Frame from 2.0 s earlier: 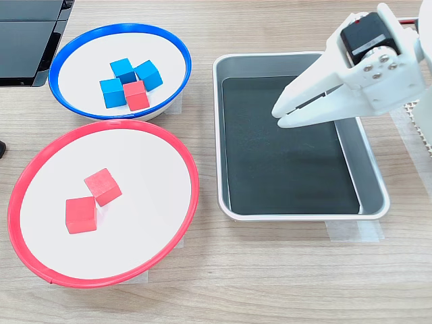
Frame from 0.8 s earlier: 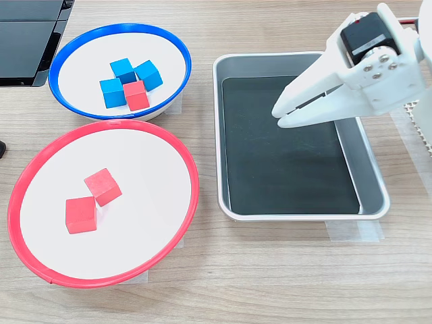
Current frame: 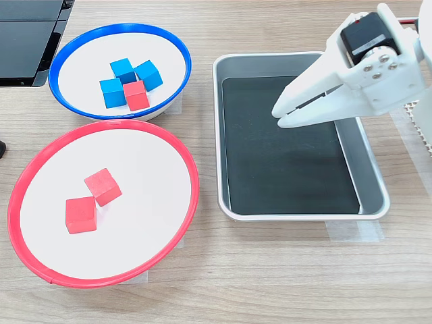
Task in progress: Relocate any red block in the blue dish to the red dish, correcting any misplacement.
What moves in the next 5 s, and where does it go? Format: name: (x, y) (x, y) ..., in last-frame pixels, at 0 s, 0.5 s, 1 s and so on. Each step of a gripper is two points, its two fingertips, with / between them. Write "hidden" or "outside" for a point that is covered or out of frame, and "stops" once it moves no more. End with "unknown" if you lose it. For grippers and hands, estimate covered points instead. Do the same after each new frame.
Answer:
red block: (136, 96) (136, 96) (136, 96) (136, 96) (136, 96) (136, 96) (136, 96) (139, 96) (140, 95) (133, 85) (118, 85)
gripper: (281, 117)/(281, 116) (281, 105)/(281, 105) (226, 36)/(226, 36) (172, 38)/(160, 39) (156, 61)/(137, 64) (144, 81)/(125, 85) (148, 92)/(129, 97) (147, 99)/(129, 104) (146, 96)/(139, 98) (137, 84)/(136, 84) (118, 83)/(117, 84)

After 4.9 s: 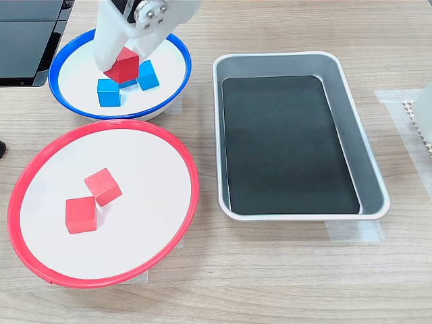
red block: (121, 65) (104, 165) (121, 196) (130, 206) (129, 213) stops
gripper: (124, 66)/(123, 66) (104, 161)/(103, 162) (127, 193)/(126, 193) (132, 197)/(121, 205) (128, 187)/(112, 198) (105, 63)/(105, 63) (219, 35)/(219, 35) (271, 82)/(271, 81) (278, 106)/(278, 105) stops

